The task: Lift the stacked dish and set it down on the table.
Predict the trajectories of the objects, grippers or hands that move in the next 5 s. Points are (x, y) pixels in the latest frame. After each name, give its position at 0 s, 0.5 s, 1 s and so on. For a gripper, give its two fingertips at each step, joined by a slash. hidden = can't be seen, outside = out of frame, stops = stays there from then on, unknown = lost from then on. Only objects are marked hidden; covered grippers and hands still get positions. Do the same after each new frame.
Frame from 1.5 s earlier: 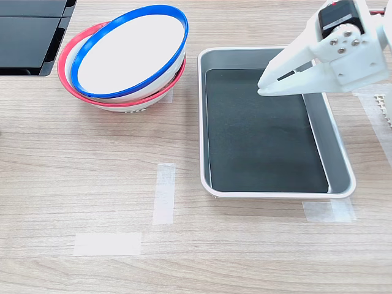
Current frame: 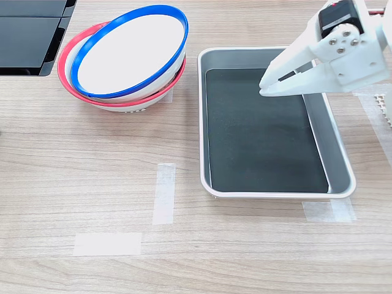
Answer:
white bowl with blue rim: (129, 54) (129, 54) (129, 54) (129, 54) (107, 79) (70, 121) (86, 175) (103, 184) stops
white robot gripper: (260, 86)/(260, 93) (213, 7)/(239, 31) (181, 22)/(206, 46) (173, 34)/(189, 52) (163, 58)/(173, 72) (140, 90)/(152, 103) (156, 141)/(168, 147) (171, 146)/(186, 152) (182, 113)/(204, 112) (230, 46)/(231, 54) (256, 75)/(256, 81)

